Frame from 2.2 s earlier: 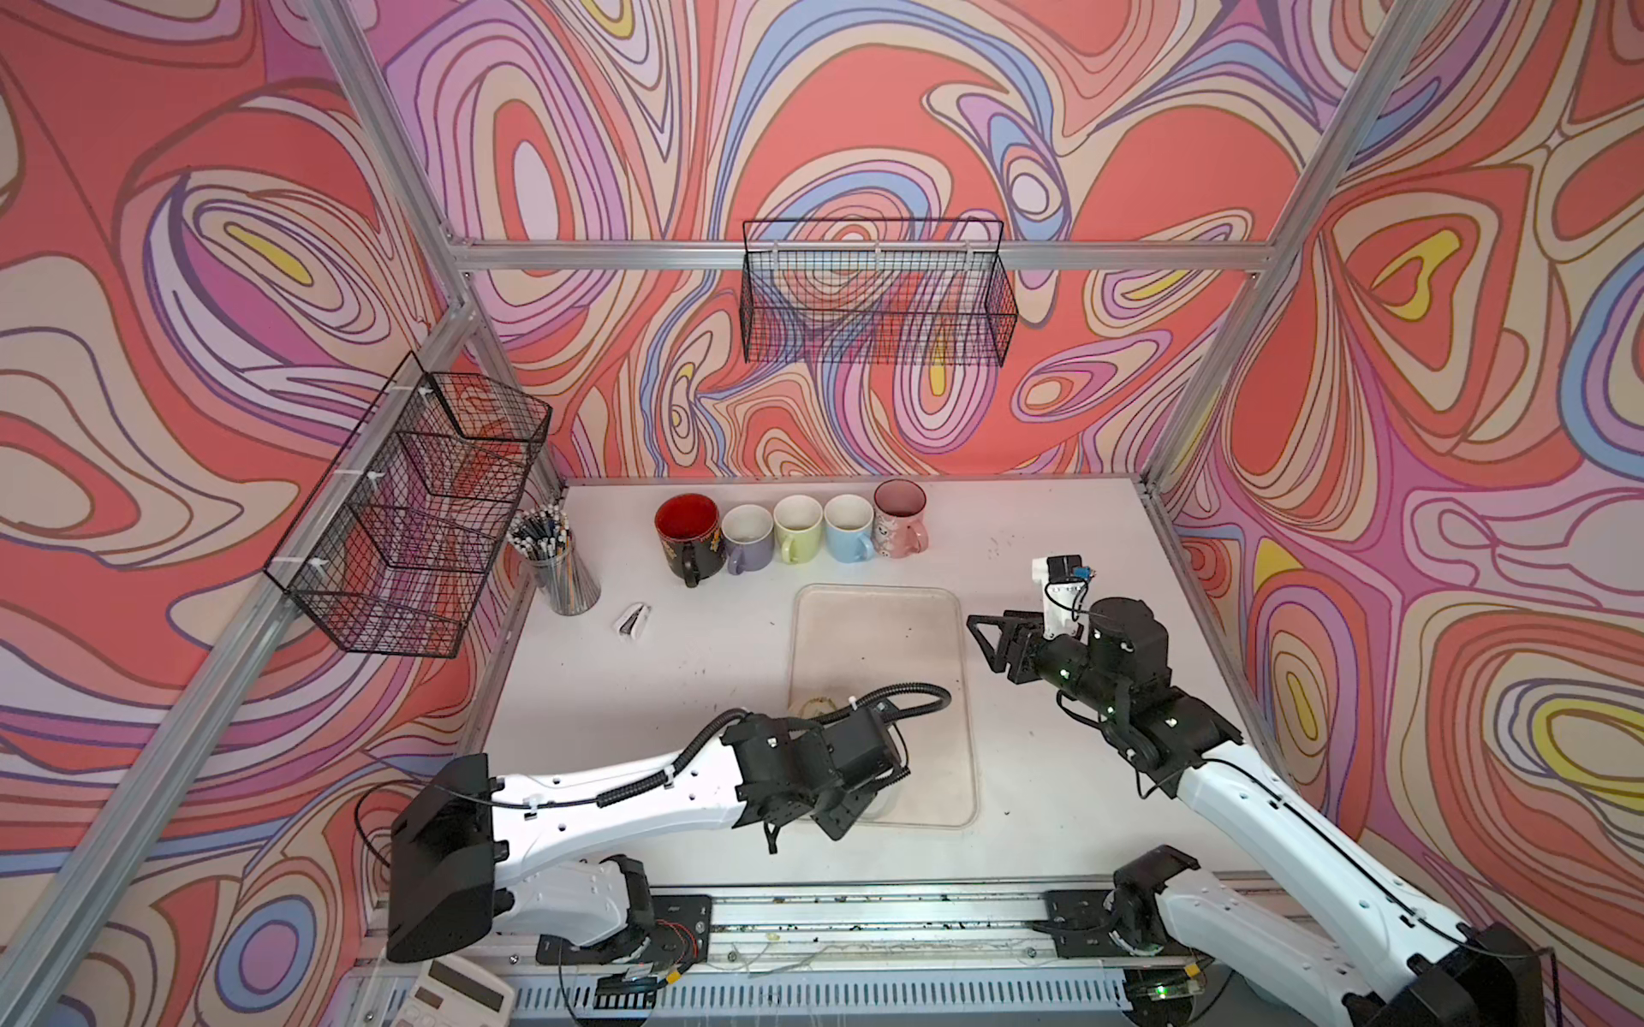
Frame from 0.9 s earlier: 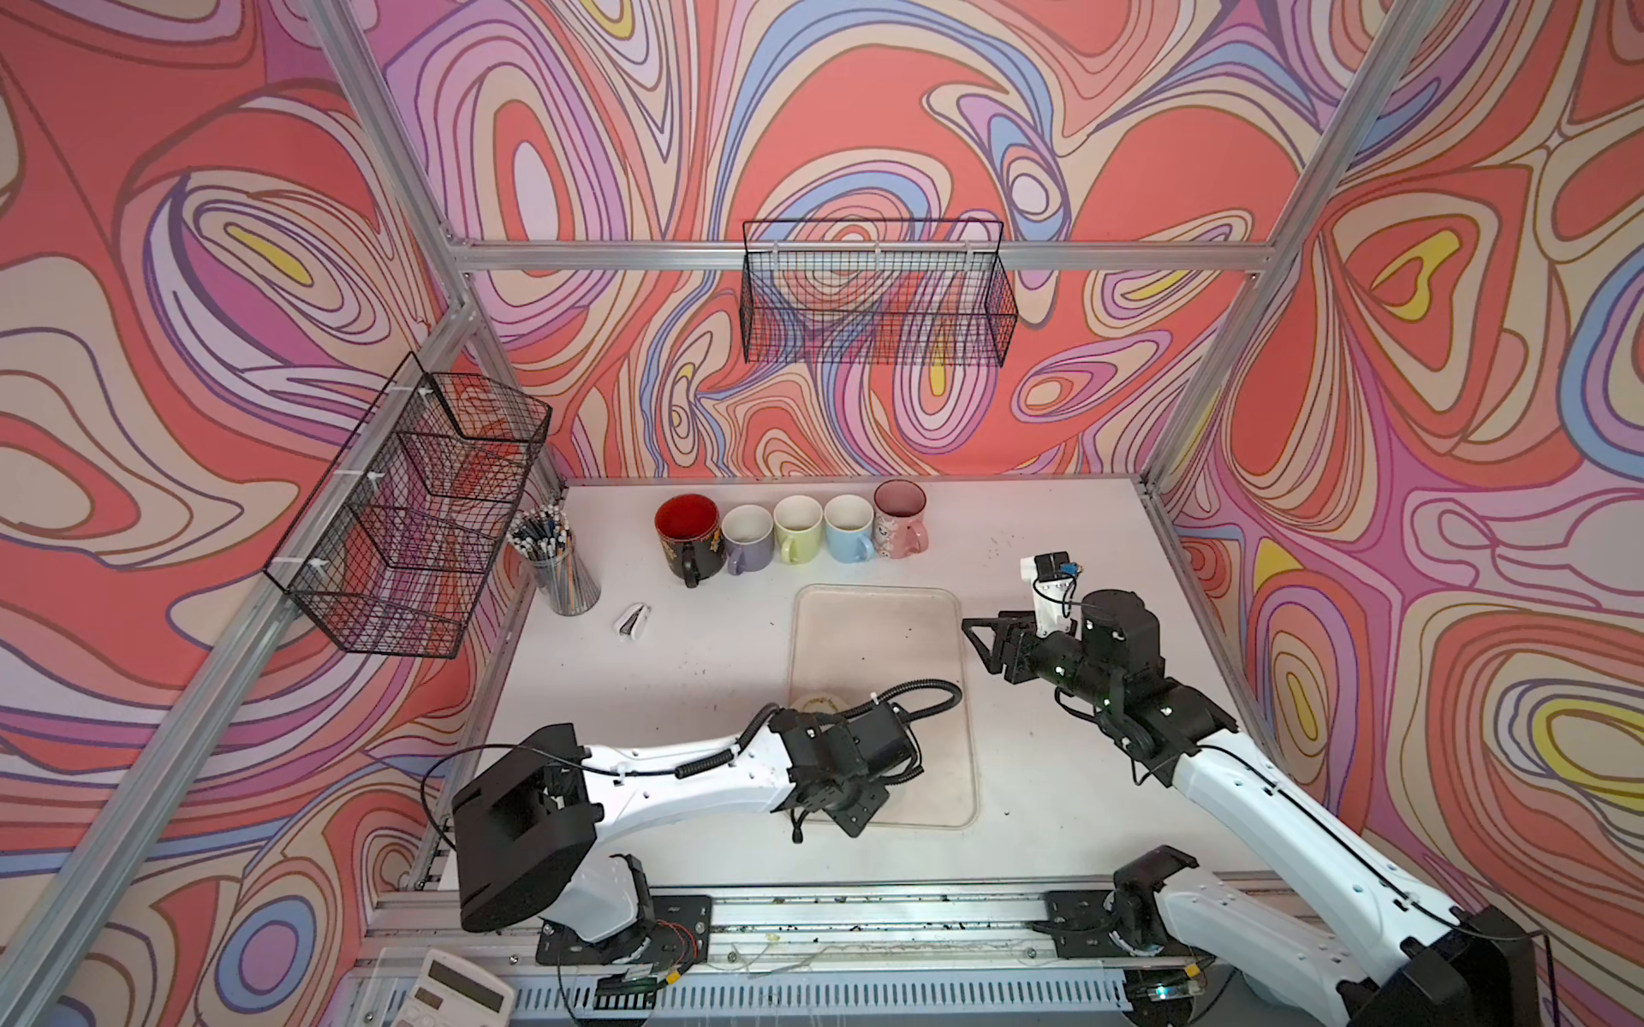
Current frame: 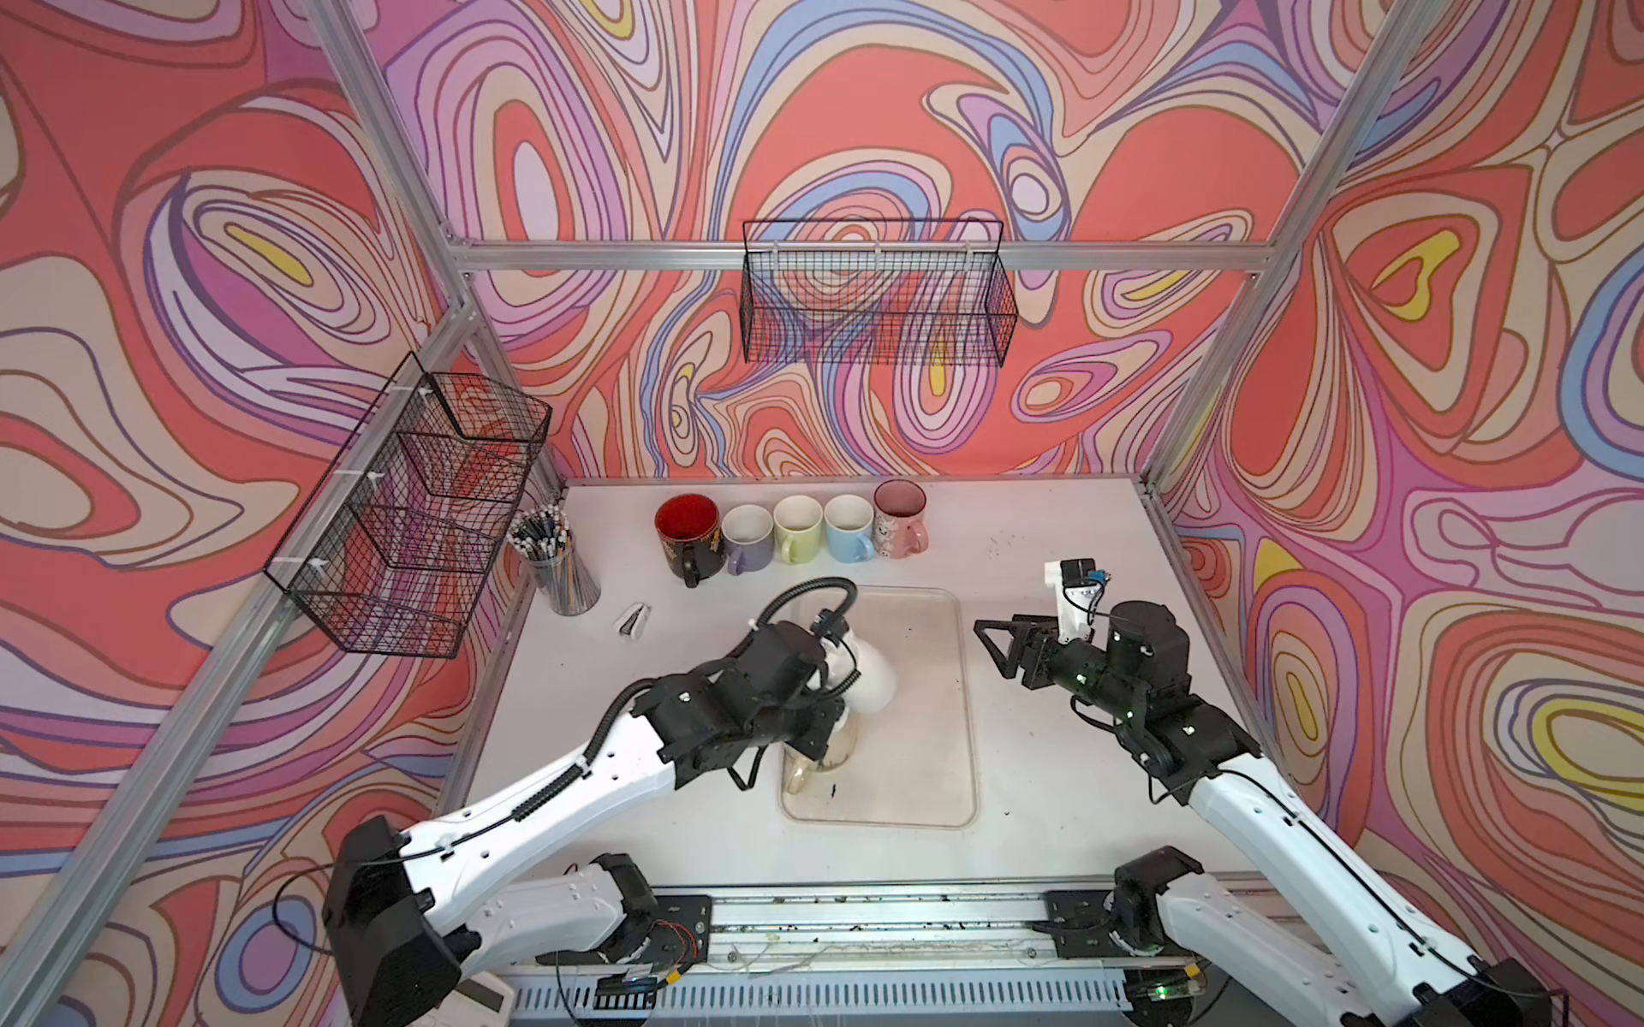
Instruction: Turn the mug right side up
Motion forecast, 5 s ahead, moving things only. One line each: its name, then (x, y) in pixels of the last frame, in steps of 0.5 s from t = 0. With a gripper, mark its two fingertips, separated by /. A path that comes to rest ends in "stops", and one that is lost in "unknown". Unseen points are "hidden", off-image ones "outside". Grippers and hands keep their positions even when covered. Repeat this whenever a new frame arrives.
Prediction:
white mug: (860, 678) (843, 610) (857, 565) (869, 553) (883, 542) (884, 539) (893, 541) (921, 549) (952, 540) (958, 528) (958, 518)
robot's left gripper: (834, 705)/(842, 710) (832, 648)/(838, 650) (859, 602)/(863, 603) (869, 596)/(873, 597) (886, 582)/(889, 583) (885, 580)/(892, 582) (855, 583)/(882, 591) (797, 602)/(847, 614) (741, 638)/(805, 659) (718, 658)/(783, 680) (715, 655)/(780, 681)
robot's right gripper: (976, 625)/(1010, 621) (931, 639)/(941, 630) (907, 633)/(906, 622) (900, 605)/(893, 597) (894, 589)/(891, 586) (892, 585)/(891, 584) (897, 585)/(897, 585) (926, 588)/(928, 588) (956, 579)/(960, 579) (964, 558)/(969, 558) (963, 546)/(967, 546)

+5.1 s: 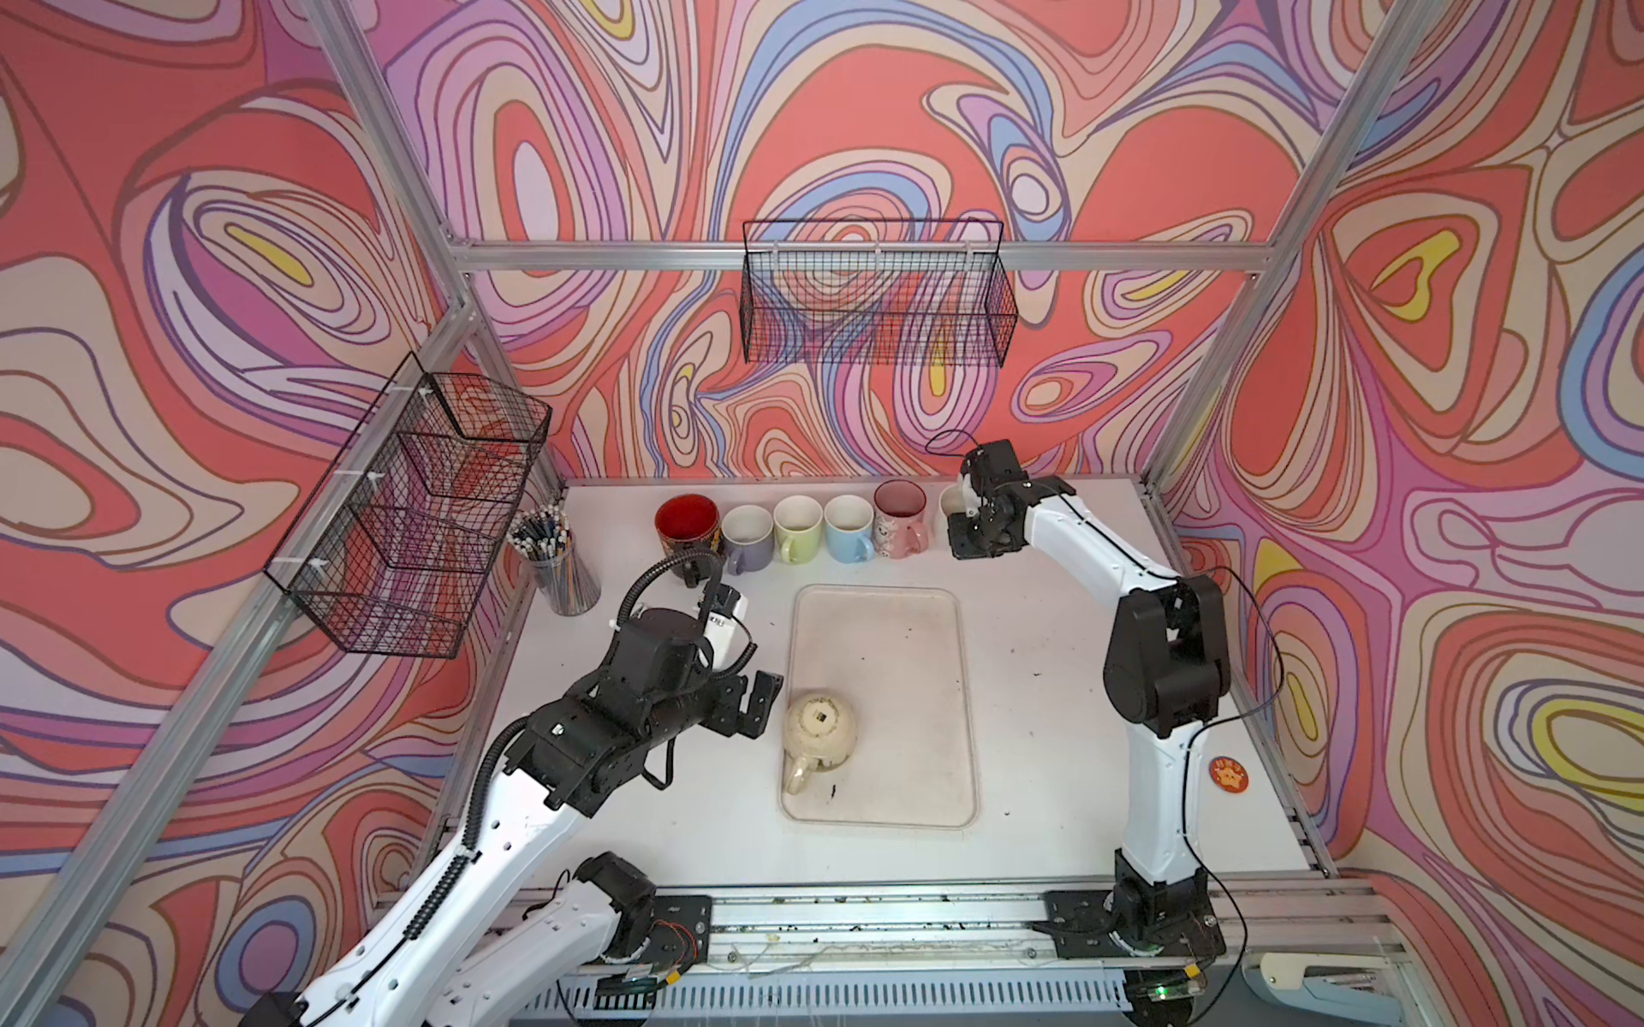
robot's left gripper: (714, 655)/(780, 681) (713, 655)/(779, 681) (713, 656)/(779, 682) (720, 659)/(780, 684) (752, 689)/(801, 718) (755, 721)/(794, 743) (758, 756)/(792, 774) (774, 761)/(806, 778) (789, 763)/(810, 774) (797, 763)/(809, 769) (807, 752)/(818, 759)
robot's right gripper: (963, 545)/(967, 545) (956, 552)/(960, 552) (954, 552)/(958, 551) (945, 548)/(963, 546) (951, 545)/(973, 543) (965, 557)/(985, 558) (958, 603)/(976, 605) (952, 609)/(969, 611) stops

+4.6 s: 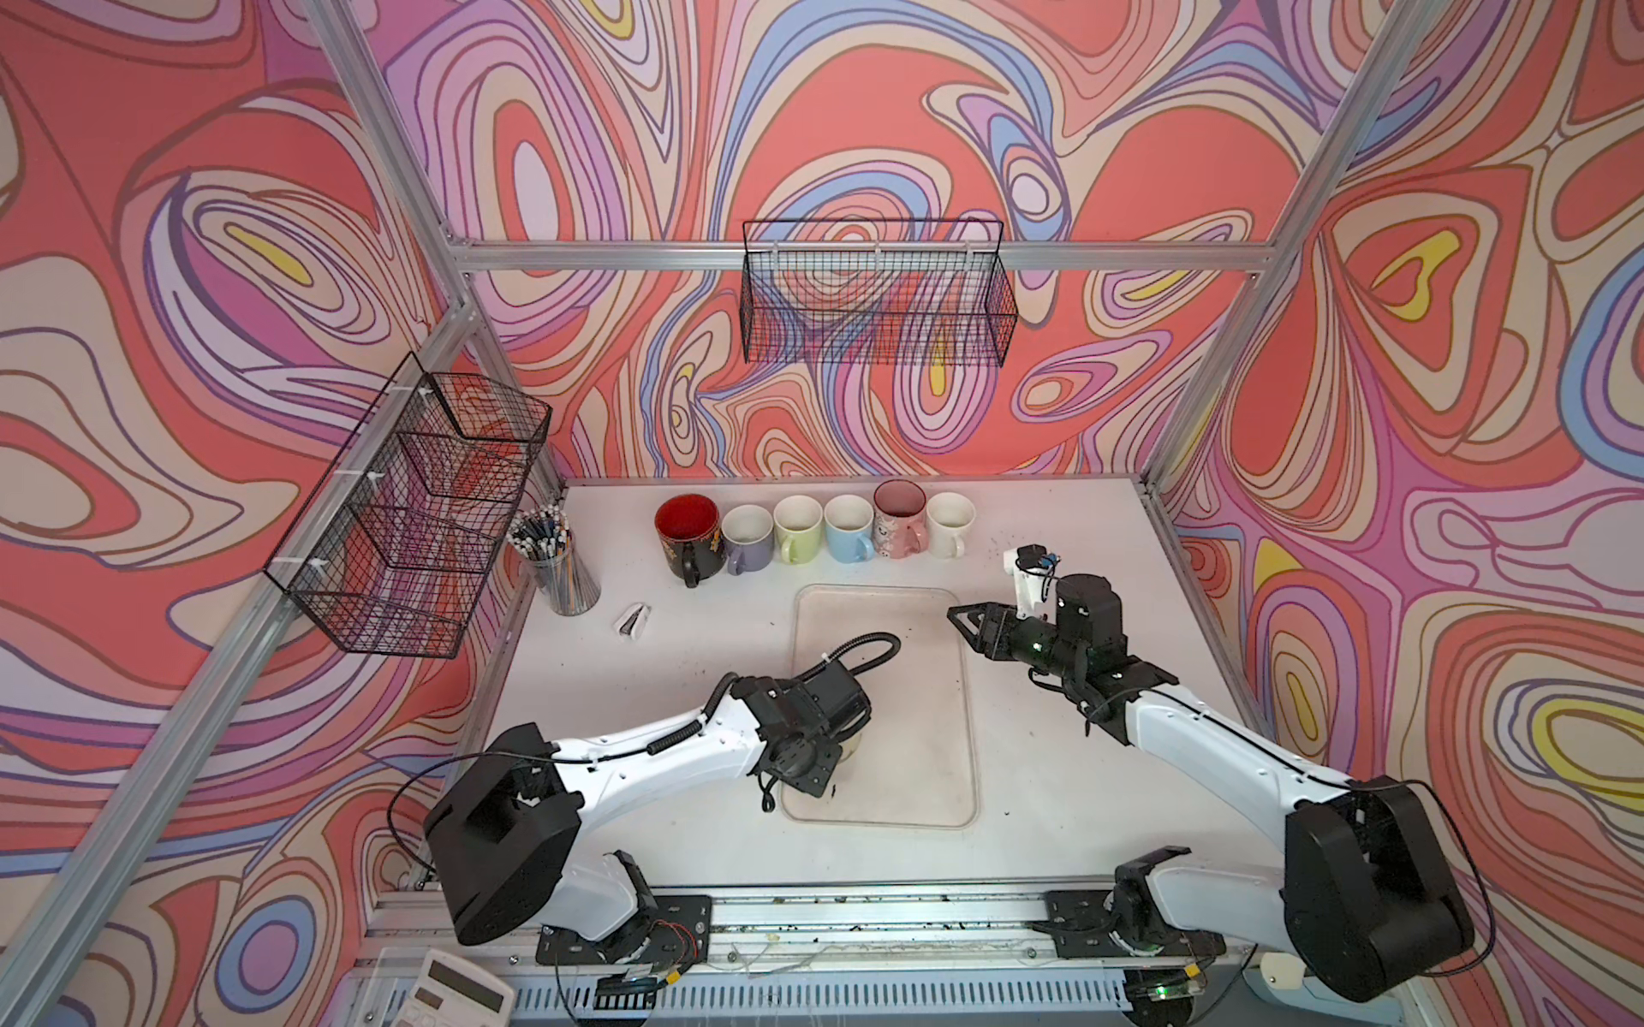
beige ceramic mug: (819, 732) (830, 724) (843, 701) (836, 654) (837, 620) (839, 589) (846, 564) (852, 555) (855, 544) (855, 547) (858, 573)
robot's left gripper: (799, 762)/(811, 768) (811, 747)/(822, 754) (818, 716)/(830, 721) (811, 675)/(822, 677) (828, 639)/(838, 638) (823, 616)/(831, 613) (826, 596)/(833, 593) (831, 587)/(838, 584) (836, 581)/(842, 578) (835, 584)/(841, 582) (826, 605)/(843, 597)
robot's right gripper: (949, 612)/(966, 614) (942, 623)/(960, 625) (943, 633)/(962, 636) (938, 641)/(951, 643) (916, 649)/(921, 652) (879, 643)/(879, 646) (854, 614)/(852, 617) (845, 601)/(843, 604) (845, 589)/(843, 591) (843, 591)/(843, 594) (849, 617)/(849, 620)

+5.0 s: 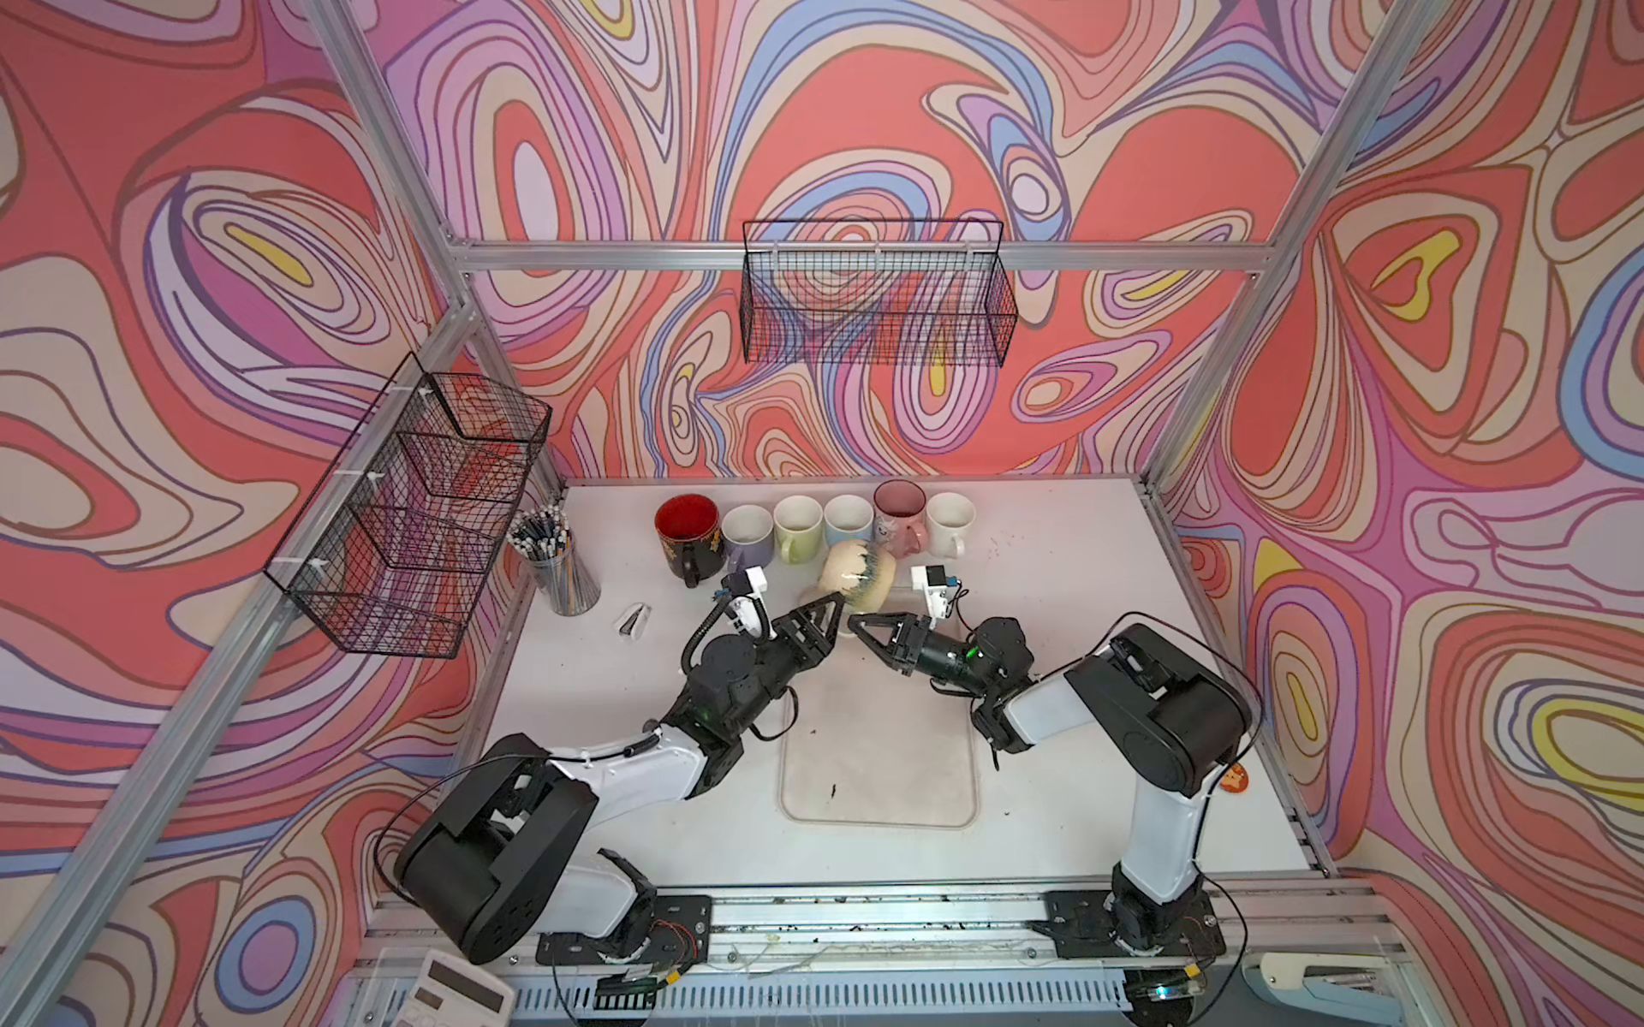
beige ceramic mug: (858, 575) (902, 596) (940, 594) (966, 600) (996, 588) (1020, 559) (1020, 556) (1020, 550) (1011, 537) stops
robot's left gripper: (825, 605)/(843, 597) (801, 604)/(828, 597) (782, 622)/(813, 618) (769, 637)/(801, 633) (760, 648)/(793, 644) (750, 652)/(788, 648) (735, 664)/(776, 660) stops
robot's right gripper: (851, 619)/(851, 621) (896, 635)/(897, 638) (933, 626)/(936, 629) (973, 631)/(976, 635) (1002, 616)/(1005, 621) (1025, 580)/(1029, 585) (1026, 572)/(1031, 576) (1029, 567)/(1034, 570) (1014, 553)/(1020, 556) (1004, 550)/(1010, 552) (997, 555)/(1013, 559)

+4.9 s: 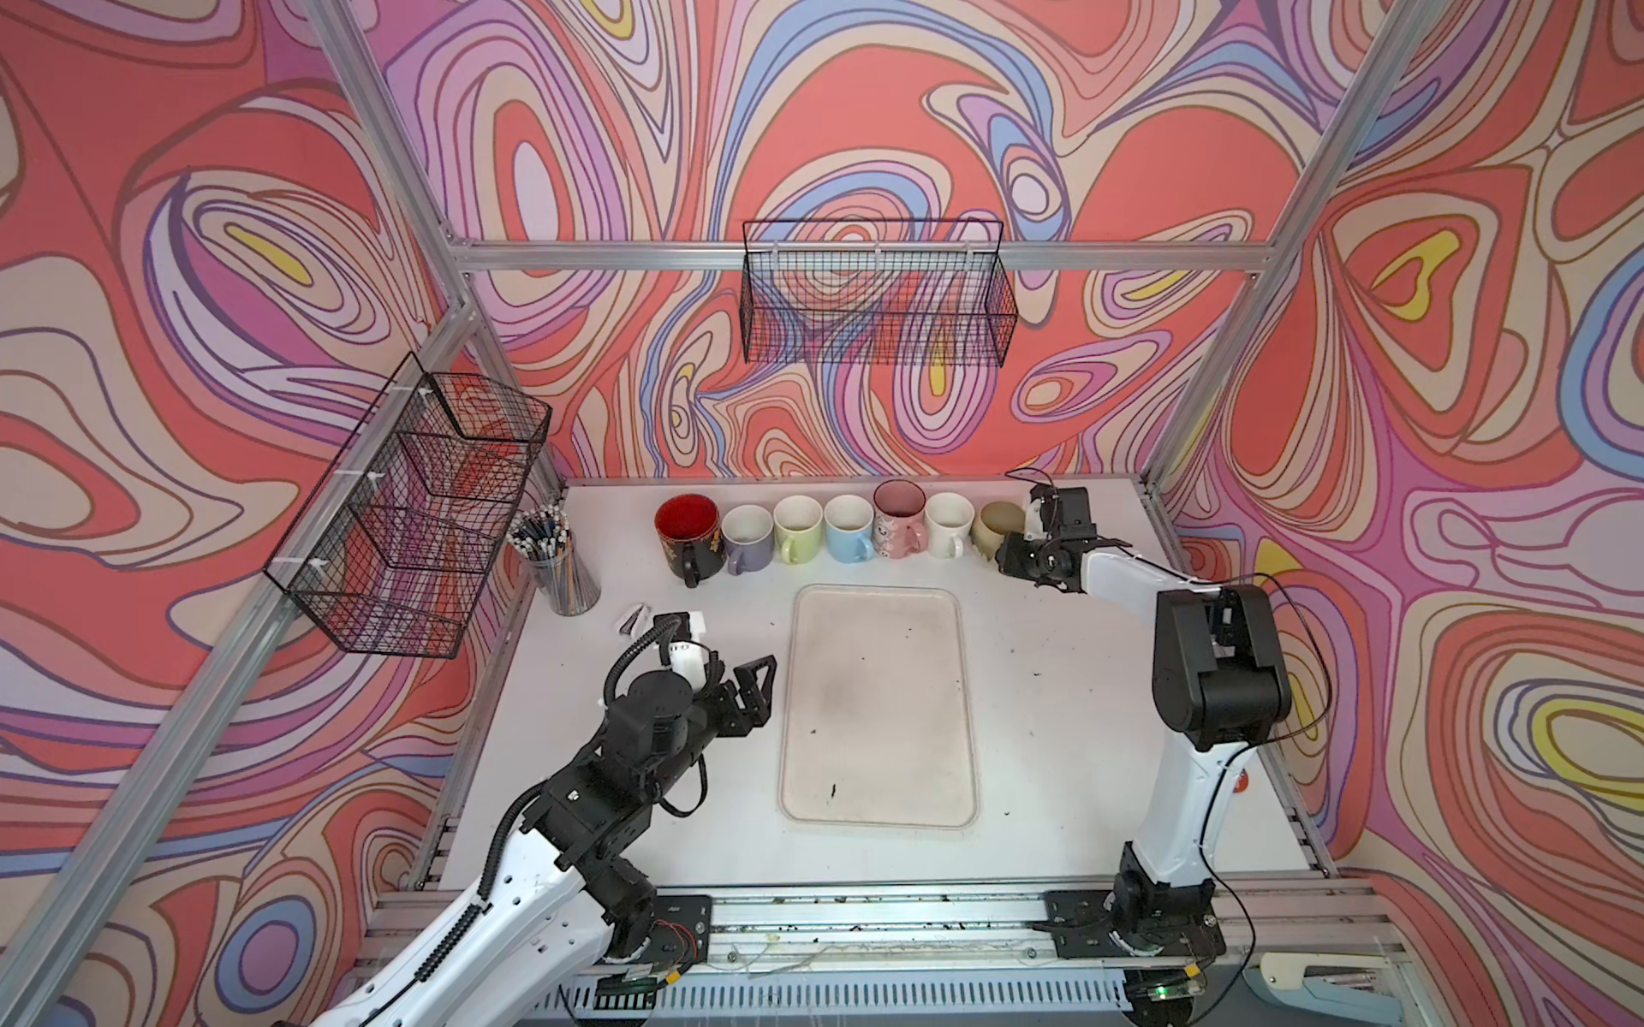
robot's left gripper: (725, 664)/(773, 660) (706, 650)/(764, 647) (700, 636)/(767, 638) (634, 656)/(692, 627) (605, 633)/(662, 606) (603, 634)/(662, 617) (616, 658)/(679, 648) (626, 605)/(688, 602) (631, 616)/(693, 614) stops
robot's right gripper: (997, 555)/(1012, 558) (1001, 548)/(1023, 553) (1012, 565)/(1064, 576) (1045, 604)/(1103, 620) (1048, 599)/(1108, 611) (1049, 582)/(1107, 593) (1039, 628)/(1099, 632) (1030, 588)/(1089, 589) stops

